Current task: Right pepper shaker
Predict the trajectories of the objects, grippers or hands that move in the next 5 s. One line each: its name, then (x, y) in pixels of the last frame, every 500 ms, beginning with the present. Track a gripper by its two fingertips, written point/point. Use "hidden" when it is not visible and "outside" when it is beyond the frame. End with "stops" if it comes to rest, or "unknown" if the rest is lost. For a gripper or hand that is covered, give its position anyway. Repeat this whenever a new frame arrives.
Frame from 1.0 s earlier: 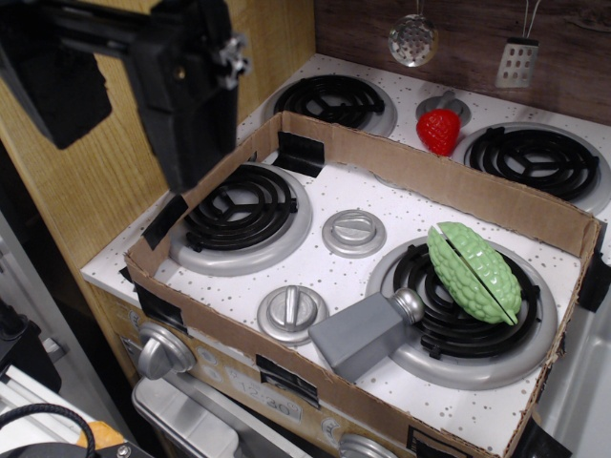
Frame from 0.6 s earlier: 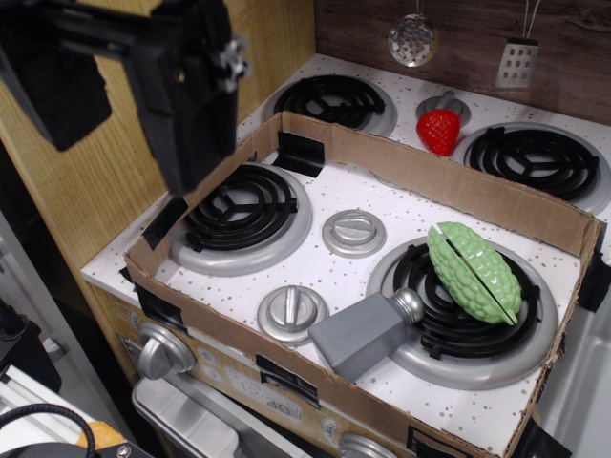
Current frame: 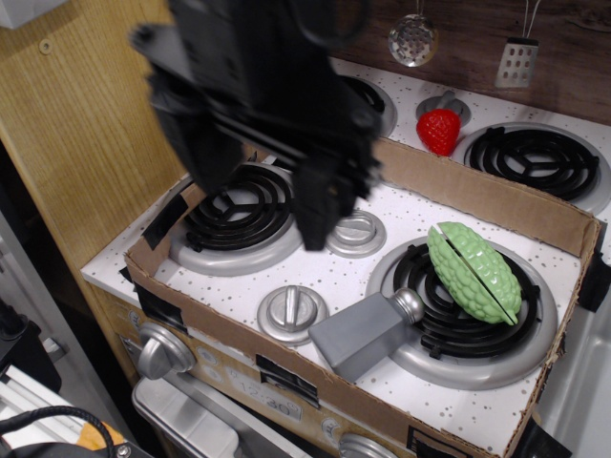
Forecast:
gray pepper shaker with silver cap: (365, 333) (365, 333) (365, 333) (365, 333) (365, 333) (365, 333) (360, 320) (343, 262) (327, 204) (316, 166) (301, 152)
black robot gripper: (218, 186)/(316, 245) (315, 224)/(402, 284) (351, 268)/(423, 322) (347, 285)/(412, 334) (345, 304)/(404, 352) (337, 320)/(400, 365) (344, 305)/(387, 340) (327, 249)/(368, 280) (310, 193)/(350, 220) (301, 159)/(339, 181) (287, 148)/(324, 169)

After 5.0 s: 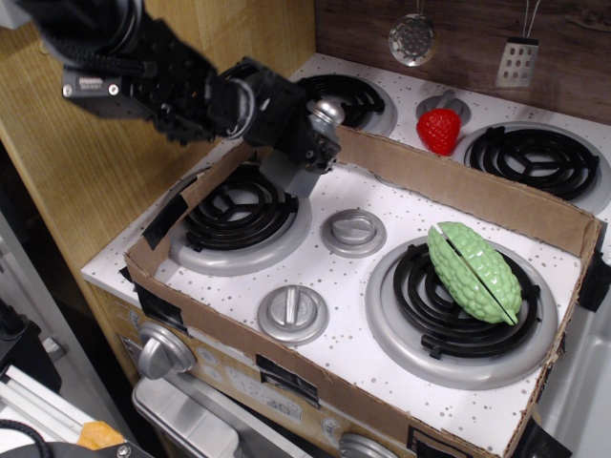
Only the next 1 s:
gray pepper shaker with silver cap: (301, 152) (274, 160) (257, 169)
black robot gripper: (287, 148)/(324, 169) (262, 162)/(296, 184) (245, 176)/(279, 199)

